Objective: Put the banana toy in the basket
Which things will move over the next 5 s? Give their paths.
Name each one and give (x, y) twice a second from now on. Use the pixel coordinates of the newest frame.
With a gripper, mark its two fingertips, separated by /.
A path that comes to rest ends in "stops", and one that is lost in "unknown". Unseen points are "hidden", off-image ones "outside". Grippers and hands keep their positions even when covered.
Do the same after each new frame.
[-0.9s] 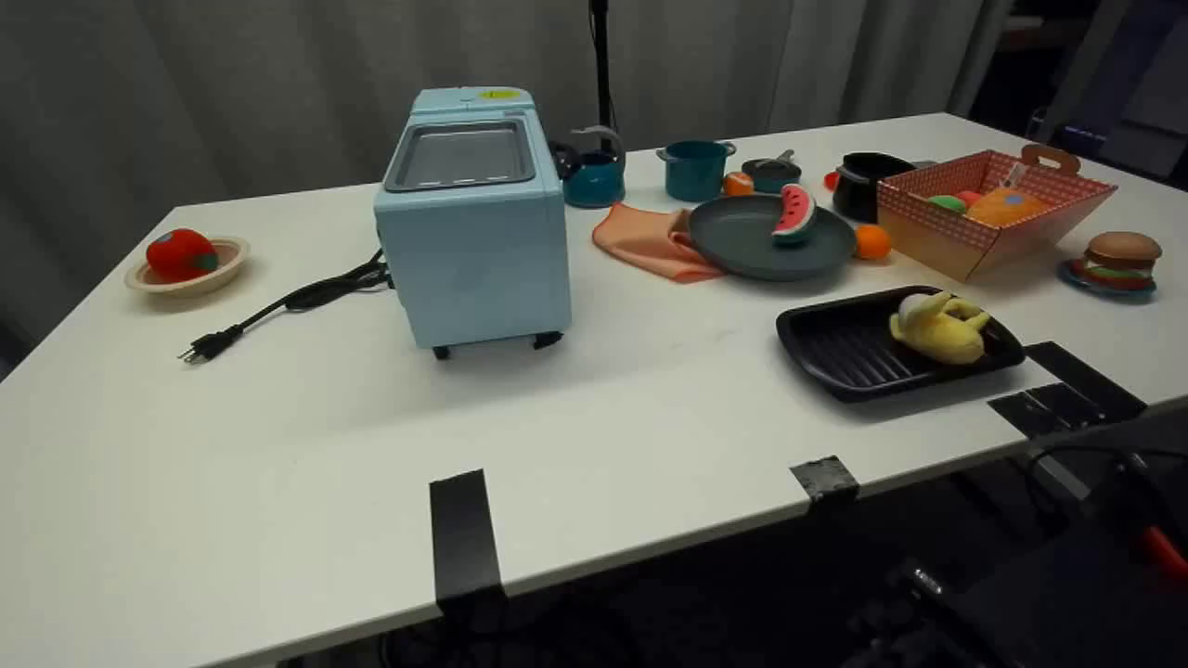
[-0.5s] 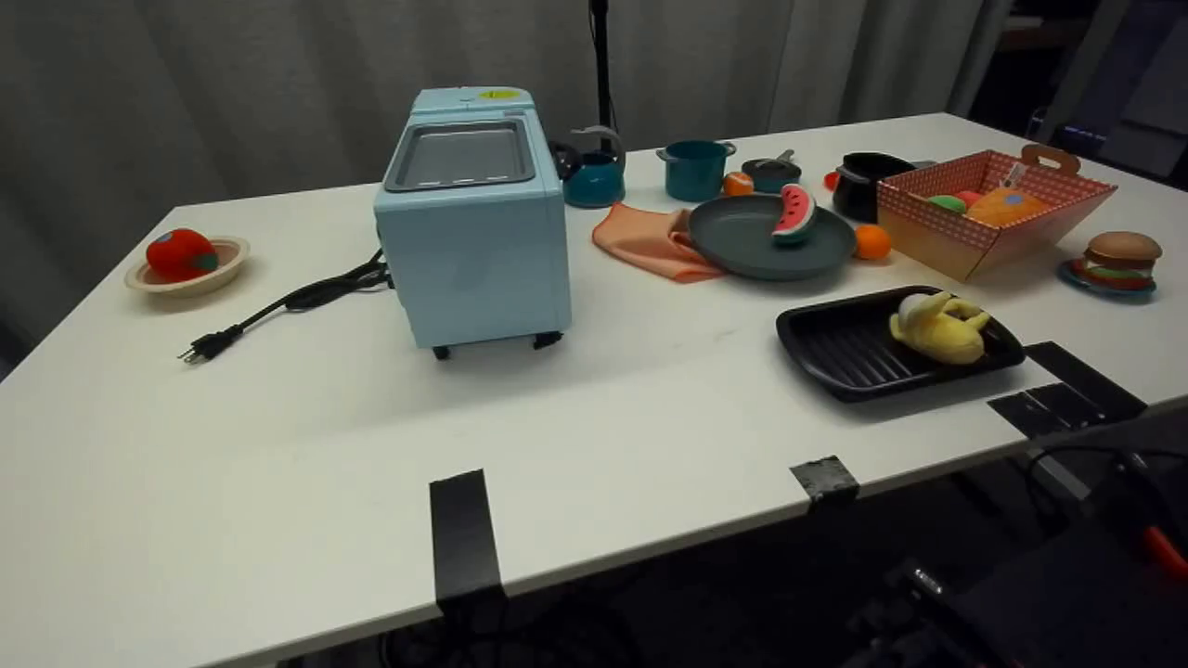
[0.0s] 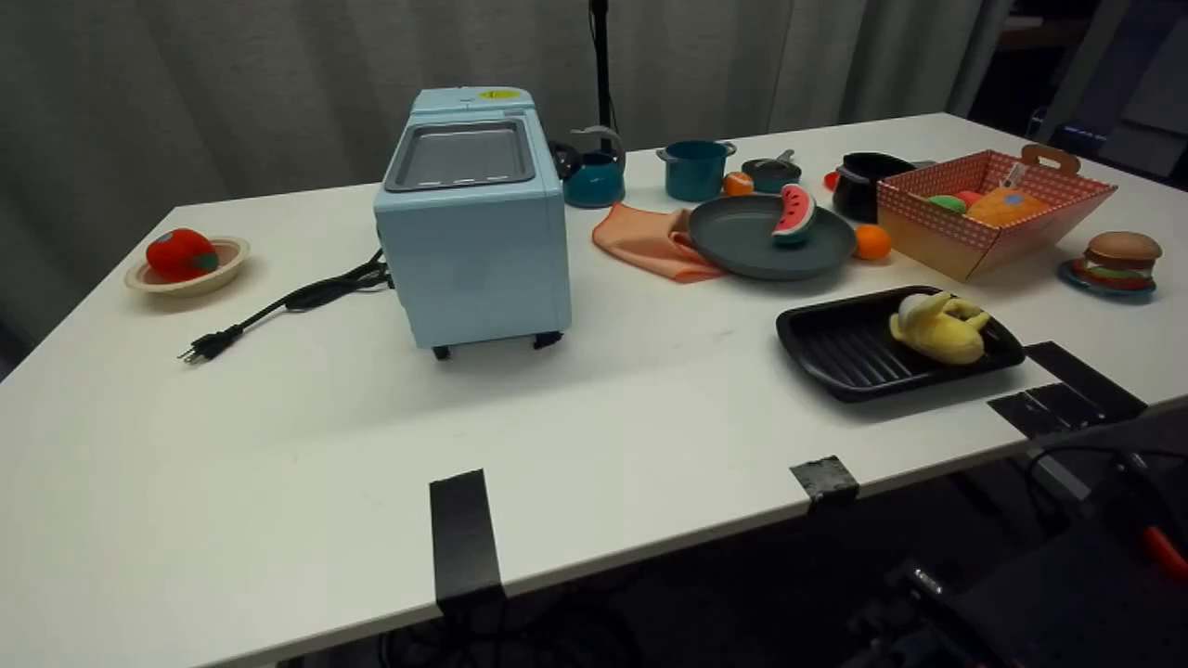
yellow plush banana toy: (939, 328) (939, 328) (939, 328) (939, 328) (939, 328) (937, 317) (926, 266) (910, 149) (924, 86) (938, 103) (945, 119)
gripper: outside outside/(990, 11) (994, 140)/(918, 155) (978, 241)/(908, 258) (977, 300)/(911, 319) (958, 326)/(924, 335) (926, 279)/(919, 280) (911, 144)/(904, 145) (927, 85)/(920, 85) (941, 106)/(934, 106) (953, 128)/(945, 129)

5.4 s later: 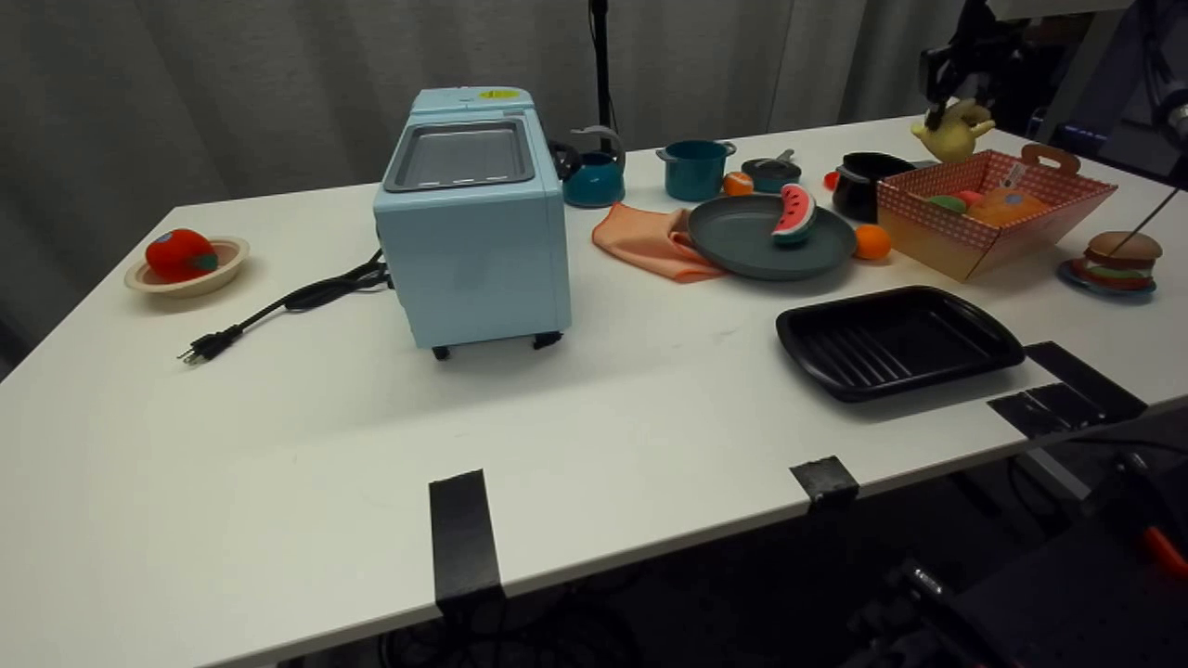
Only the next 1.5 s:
yellow plush banana toy: (950, 132) (955, 149) (959, 167) (963, 184)
gripper: (970, 125)/(935, 128) (989, 106)/(926, 112) (990, 96)/(926, 102) (990, 95)/(926, 101)

